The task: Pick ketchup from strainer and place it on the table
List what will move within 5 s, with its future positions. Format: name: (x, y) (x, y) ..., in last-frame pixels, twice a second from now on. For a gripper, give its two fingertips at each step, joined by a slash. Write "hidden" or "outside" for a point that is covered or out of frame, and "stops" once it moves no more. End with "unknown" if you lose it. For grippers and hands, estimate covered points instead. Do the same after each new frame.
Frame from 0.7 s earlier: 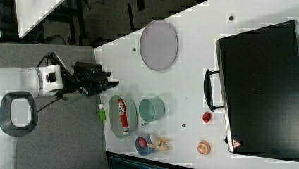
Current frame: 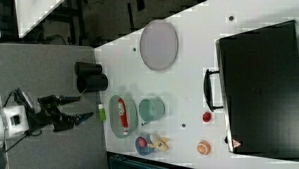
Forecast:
red ketchup bottle: (123, 115) (123, 115) (123, 115) (123, 115) (123, 115) (123, 115) (121, 114) (111, 113) (102, 113) (101, 103) (120, 89)
black robot gripper: (80, 99)/(93, 114) (85, 107)/(96, 115) (90, 114)/(99, 116) (96, 118)/(104, 117) (106, 117)/(112, 116) (115, 115)/(120, 114) (119, 114)/(124, 113) (110, 113)/(115, 112) (100, 111)/(106, 111) (101, 101)/(107, 101) (121, 88)/(127, 88)

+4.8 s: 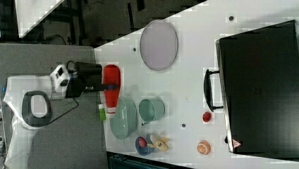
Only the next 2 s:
red ketchup bottle: (112, 89) (132, 91) (153, 92) (173, 94) (177, 100)
black robot gripper: (113, 87)/(119, 87) (133, 90)/(139, 90) (154, 92)/(159, 93) (174, 95)/(179, 96) (179, 97)/(184, 98)

